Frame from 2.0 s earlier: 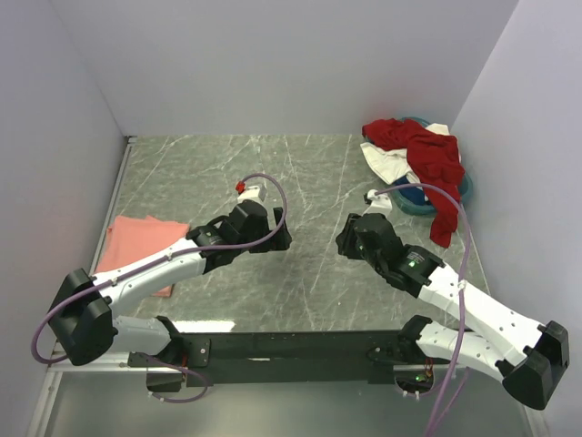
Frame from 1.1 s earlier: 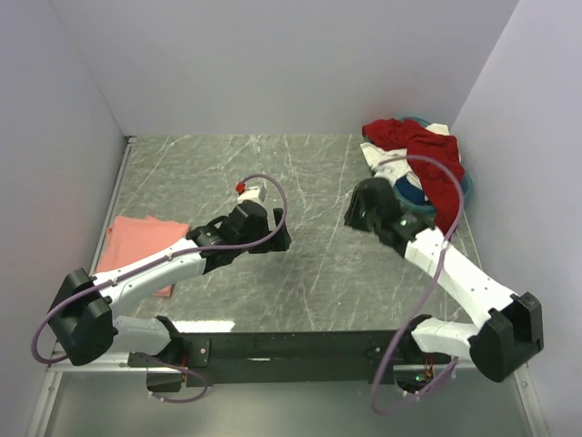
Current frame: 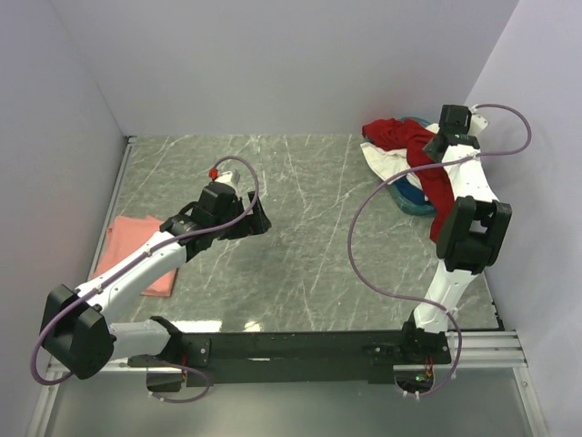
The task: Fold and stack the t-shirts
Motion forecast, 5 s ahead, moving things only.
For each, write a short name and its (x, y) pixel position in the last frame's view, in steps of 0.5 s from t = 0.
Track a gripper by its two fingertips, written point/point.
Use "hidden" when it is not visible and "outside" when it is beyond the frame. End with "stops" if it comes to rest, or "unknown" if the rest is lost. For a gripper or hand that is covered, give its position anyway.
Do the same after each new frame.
red t-shirt: (426, 164) (426, 164) (427, 161) (389, 142) (319, 216) (322, 231) (317, 234) (317, 233) (317, 232) (313, 227) (304, 218)
robot's left gripper: (242, 229)/(269, 224) (242, 229)/(270, 224) (243, 226)/(271, 222) (241, 224)/(269, 219) (241, 224)/(268, 218) (244, 241)/(268, 236) (246, 273)/(268, 270) (258, 272)/(260, 272) (258, 266)/(258, 266) (253, 244)/(253, 244) (215, 199)/(215, 199)
robot's right gripper: (433, 154)/(442, 162) (435, 164)/(435, 164) (449, 129)/(449, 129) (409, 79)/(409, 79) (360, 88)/(360, 88) (360, 140)/(365, 143) (344, 225)/(353, 227) (334, 268)/(343, 271) (334, 278)/(343, 280) (341, 278)/(341, 278) (382, 222)/(382, 222)

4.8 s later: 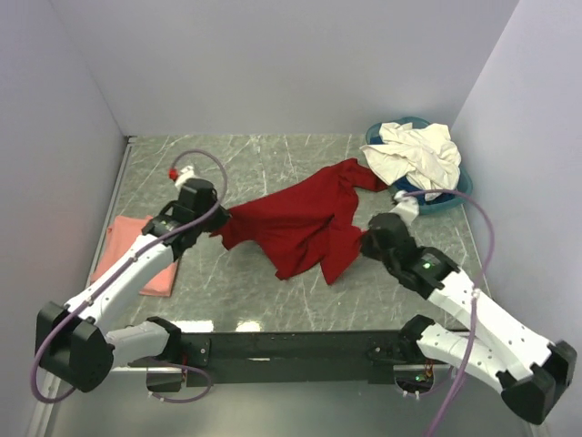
red t-shirt: (306, 218) (297, 218) (300, 196) (297, 178) (284, 189) (259, 134) (286, 184) (296, 206) stops
robot's left gripper: (228, 213)/(228, 213) (198, 182)/(198, 182) (181, 158)/(181, 158) (139, 131)/(139, 131) (142, 111)/(142, 111) (101, 84)/(101, 84) (190, 198)/(190, 198) (206, 220)/(206, 220) (206, 215)/(206, 215) (205, 213)/(205, 213) (201, 213)/(201, 213)
robot's right gripper: (362, 238)/(362, 238) (416, 190)/(416, 190) (438, 144)/(438, 144) (465, 110)/(465, 110) (441, 90)/(441, 90) (418, 71)/(418, 71) (402, 117)/(405, 119) (358, 198)/(366, 202) (355, 237)/(362, 240) (357, 235)/(357, 235) (379, 212)/(379, 212)

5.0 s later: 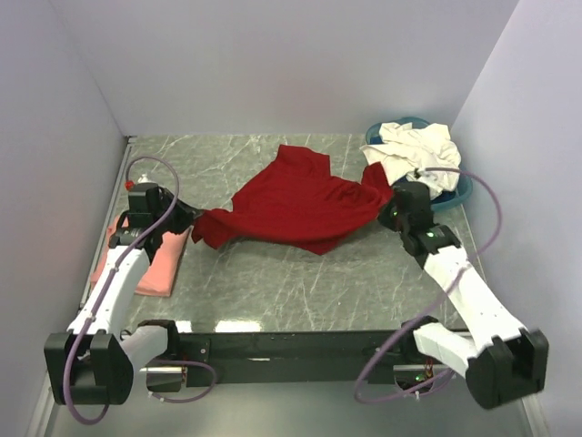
red t-shirt: (296, 203) (296, 193) (293, 194) (292, 195) (292, 195) (294, 199) (294, 206) (293, 214) (293, 222) stops
robot's left gripper: (200, 212)/(200, 212) (201, 197)/(201, 197) (202, 202)/(202, 202) (203, 204)/(203, 204) (203, 205)/(203, 205) (203, 210)/(203, 210) (203, 226)/(203, 226) (201, 252)/(205, 247) (201, 261)/(208, 253) (204, 256)/(211, 248) (212, 245)/(213, 244)
robot's right gripper: (381, 209)/(381, 209) (356, 157)/(357, 158) (363, 199)/(372, 203) (357, 213)/(365, 217) (360, 215)/(360, 215) (367, 202)/(367, 202) (381, 221)/(381, 221) (400, 226)/(400, 226) (398, 233)/(398, 233) (394, 233)/(394, 233) (391, 233)/(391, 233)

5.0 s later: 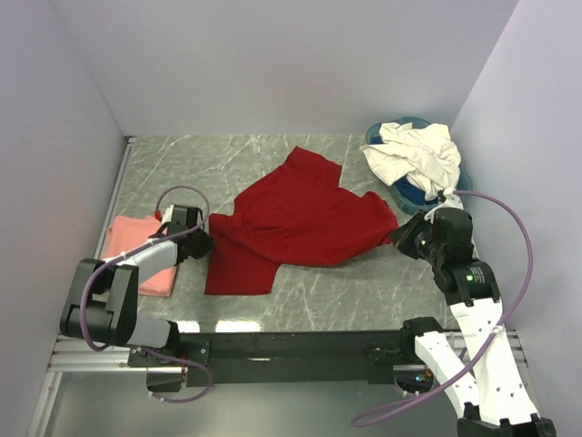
red t-shirt: (292, 222) (283, 224) (267, 228) (269, 223) (268, 219) (268, 211) (273, 153) (272, 120) (259, 134) (273, 185) (276, 208)
folded pink t-shirt: (141, 256) (141, 256) (125, 259) stops
robot's left gripper: (212, 245)/(212, 244) (192, 246)/(192, 246) (166, 253)/(166, 253) (172, 248)/(172, 248) (165, 240)/(165, 240) (162, 223)/(162, 223) (141, 125)/(141, 125) (120, 29)/(120, 29) (133, 81)/(133, 81) (165, 207)/(165, 207) (163, 247)/(163, 247)
robot's right gripper: (391, 233)/(391, 233) (368, 238)/(368, 238) (357, 238)/(357, 238) (379, 233)/(379, 233) (369, 227)/(369, 227) (369, 202)/(369, 202) (380, 110)/(380, 110) (393, 25)/(393, 25) (389, 100)/(389, 100) (379, 201)/(379, 201) (383, 247)/(383, 247)

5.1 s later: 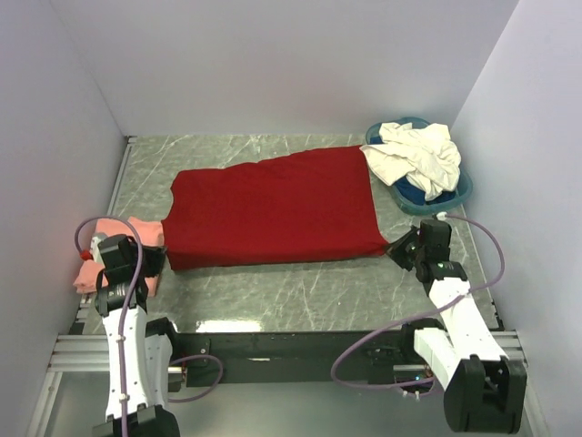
red t-shirt: (276, 211) (276, 214) (275, 205) (274, 201) stops
robot's left gripper: (163, 248)/(163, 248) (170, 250)/(170, 250) (172, 222)/(172, 222) (171, 223)/(171, 223) (171, 220)/(172, 217) (170, 227)/(176, 214) (177, 264)/(183, 249) (184, 263)/(187, 257) (184, 233)/(184, 233) (194, 201)/(194, 201) (200, 188)/(200, 188)
robot's right gripper: (385, 248)/(385, 248) (386, 253)/(386, 253) (379, 223)/(379, 223) (374, 216)/(374, 216) (371, 214)/(377, 220) (356, 214)/(363, 220) (350, 218)/(358, 223) stops

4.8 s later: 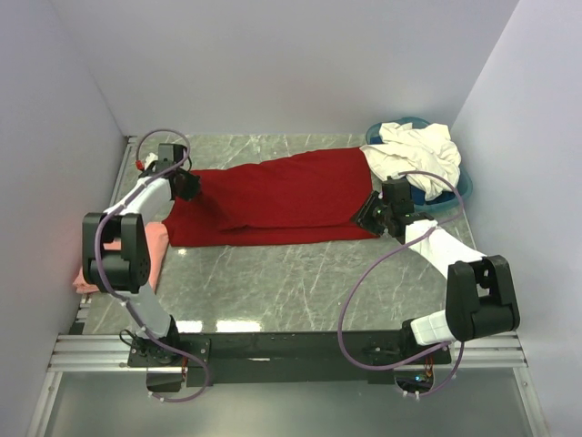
robot's left gripper: (198, 189)/(198, 189) (202, 190)/(202, 190) (197, 188)/(197, 188) (197, 194)/(203, 182) (223, 216)/(234, 204) (239, 222)/(253, 211) (245, 219)/(258, 208) (248, 214)/(260, 203) (250, 212)/(263, 201) (251, 213)/(266, 202) (267, 221)/(284, 212)
robot's right gripper: (351, 220)/(356, 223) (348, 213)/(355, 217) (336, 215)/(343, 219) (321, 217)/(329, 219) (333, 219)/(341, 222) (339, 222)/(350, 227) (341, 221)/(354, 227) (340, 208)/(352, 215) (342, 201)/(354, 208) (347, 203)/(359, 210) (348, 203)/(360, 210)

